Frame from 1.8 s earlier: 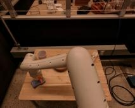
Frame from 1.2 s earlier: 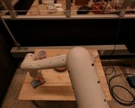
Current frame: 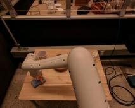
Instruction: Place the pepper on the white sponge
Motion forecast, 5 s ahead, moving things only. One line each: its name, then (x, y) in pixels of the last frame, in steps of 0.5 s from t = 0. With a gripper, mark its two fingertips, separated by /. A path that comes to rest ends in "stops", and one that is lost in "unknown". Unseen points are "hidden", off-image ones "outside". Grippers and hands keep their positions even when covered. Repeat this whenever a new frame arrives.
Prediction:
robot's right gripper: (41, 79)/(39, 80) (41, 79)/(39, 80) (42, 78)/(39, 80) (42, 78)/(40, 80) (42, 78)/(40, 80) (43, 78)/(40, 81) (43, 78)/(40, 81) stops

